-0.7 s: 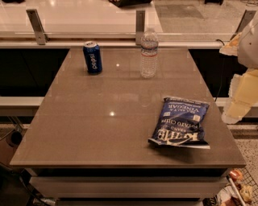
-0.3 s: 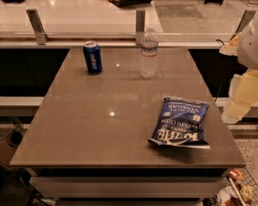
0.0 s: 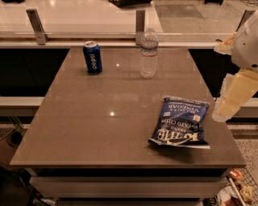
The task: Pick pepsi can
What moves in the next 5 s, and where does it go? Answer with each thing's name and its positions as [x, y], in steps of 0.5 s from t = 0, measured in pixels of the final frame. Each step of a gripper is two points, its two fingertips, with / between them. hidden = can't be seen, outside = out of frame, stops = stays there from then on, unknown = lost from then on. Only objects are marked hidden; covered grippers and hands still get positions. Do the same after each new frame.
robot gripper: [217, 119]/[215, 49] [186, 117]/[189, 51] [162, 111]/[170, 53] [142, 103]/[155, 54] [121, 95]/[140, 55] [117, 88]/[139, 51] [110, 84]/[134, 49] [101, 81]/[127, 48] [92, 79]/[119, 48] [89, 75]/[116, 46] [84, 73]/[112, 46]

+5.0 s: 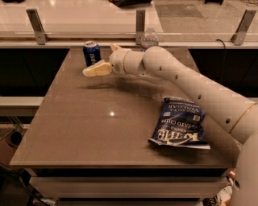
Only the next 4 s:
blue pepsi can: [93, 58] [93, 58] [92, 58] [90, 58] [90, 59] [89, 54] [89, 49] [90, 37] [92, 25]
robot gripper: [84, 73]/[112, 46] [81, 68]/[103, 46] [81, 64]/[97, 48] [82, 61]/[92, 50] [81, 61]/[92, 51] [81, 57]/[92, 46] [81, 53]/[92, 41] [82, 43]/[93, 29] [84, 32]/[96, 17]

